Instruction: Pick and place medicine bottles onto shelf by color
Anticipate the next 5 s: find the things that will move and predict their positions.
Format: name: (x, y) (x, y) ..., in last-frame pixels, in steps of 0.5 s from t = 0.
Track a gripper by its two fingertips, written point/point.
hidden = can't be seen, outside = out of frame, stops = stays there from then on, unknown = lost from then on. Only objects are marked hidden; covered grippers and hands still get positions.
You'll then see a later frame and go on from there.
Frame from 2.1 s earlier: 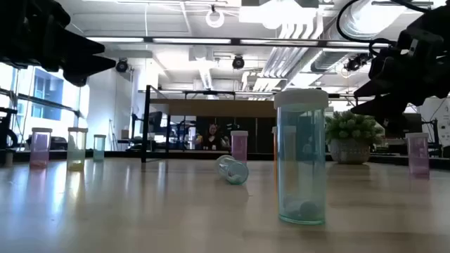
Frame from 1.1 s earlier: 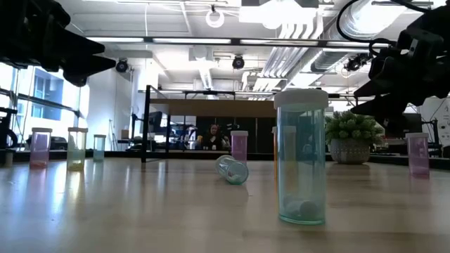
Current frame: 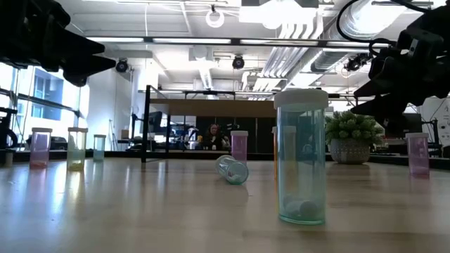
robot's left gripper: (115, 63)/(105, 50) (115, 63)/(105, 50) (115, 63)/(105, 50) (115, 63)/(105, 50) (116, 63)/(106, 51) (117, 50)/(109, 37) (110, 68)/(96, 55) (110, 87)/(97, 77) (89, 107)/(76, 100) (87, 124)/(73, 121) (91, 136)/(79, 137)

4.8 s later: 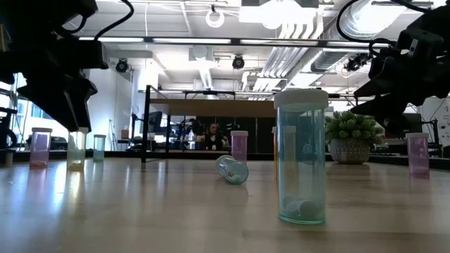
yellow pill bottle with white cap: (77, 149) (78, 149) (79, 149) (80, 148) (132, 90) (166, 47) (176, 47) (183, 74) (183, 90) (182, 92) (180, 94)
robot's left gripper: (88, 132)/(74, 131) (91, 141)/(79, 143) (86, 142)/(78, 143) (85, 142)/(79, 143) (135, 87)/(133, 85) (168, 39)/(170, 38) (169, 41)/(173, 40) (183, 74)/(186, 73) (182, 90)/(186, 90) (180, 95)/(184, 94) (179, 95)/(183, 94)

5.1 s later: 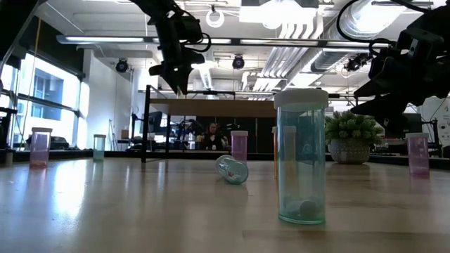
robot's left gripper: (178, 95)/(183, 94) (179, 95)/(183, 94) (178, 95)/(183, 94) (178, 95)/(184, 94) (178, 78)/(184, 76) (176, 56)/(180, 53) (168, 59)/(170, 54) (160, 65)/(160, 57) (148, 88)/(149, 83) (141, 98)/(140, 94) (141, 98)/(140, 94)
robot's right gripper: (354, 98)/(352, 113) (354, 98)/(352, 113) (354, 98)/(352, 113) (354, 98)/(352, 113) (354, 98)/(352, 113) (354, 98)/(352, 112) (354, 98)/(352, 113) (354, 96)/(351, 111) (345, 83)/(344, 99) (333, 33)/(328, 47) (306, 34)/(303, 45)

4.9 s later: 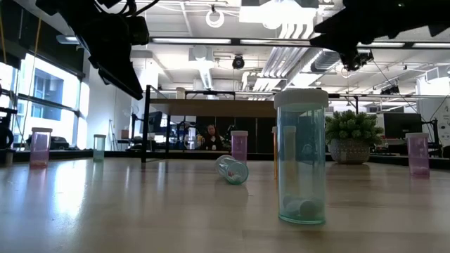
pink pill bottle with white cap: (239, 149) (239, 149) (239, 149) (239, 149) (239, 149) (239, 149) (239, 149) (235, 143) (220, 114) (206, 74) (221, 61)
robot's right gripper: (312, 32)/(309, 44) (283, 45)/(281, 55) (273, 64)/(270, 72) (255, 101)/(251, 107) (243, 126)/(240, 128) (238, 140)/(236, 142) (237, 142)/(236, 143) (237, 142)/(236, 143) (217, 104)/(218, 107) (203, 66)/(205, 69) (217, 54)/(220, 56)

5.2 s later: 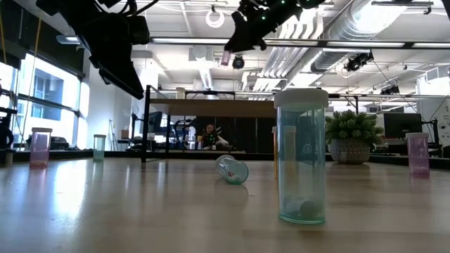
pink pill bottle with white cap: (226, 56) (221, 64) (216, 81) (212, 93) stops
robot's left gripper: (142, 98)/(141, 93) (142, 97)/(142, 93) (144, 96)/(143, 92) (144, 96)/(144, 91) (144, 96)/(144, 91) (144, 96)/(144, 91) (144, 96)/(144, 92) (142, 97)/(142, 93) (139, 99)/(138, 95) (112, 105)/(111, 97) (51, 102)/(49, 89)
robot's right gripper: (225, 49)/(228, 51) (222, 51)/(226, 53) (212, 78)/(216, 80) (209, 92)/(213, 94) (209, 92)/(212, 94) (208, 92)/(213, 94) (207, 87)/(212, 90) (207, 72)/(211, 75) (212, 56)/(215, 59) (222, 68)/(224, 73) (224, 67)/(224, 72)

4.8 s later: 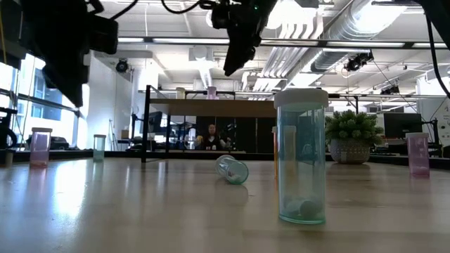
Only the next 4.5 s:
robot's left gripper: (79, 106)/(78, 96) (9, 95)/(2, 79) outside (42, 96)/(40, 83) (115, 78)/(116, 65) (170, 30)/(170, 13) (183, 35)/(185, 23) (183, 39)/(186, 28) stops
robot's right gripper: (226, 70)/(227, 75) (232, 70)/(232, 74) (274, 83)/(274, 86) (323, 64)/(325, 69) (347, 77)/(349, 85) (302, 31)/(304, 43) (311, 46)/(314, 55) (316, 55)/(317, 68) (309, 74)/(299, 82) (291, 102)/(279, 107)

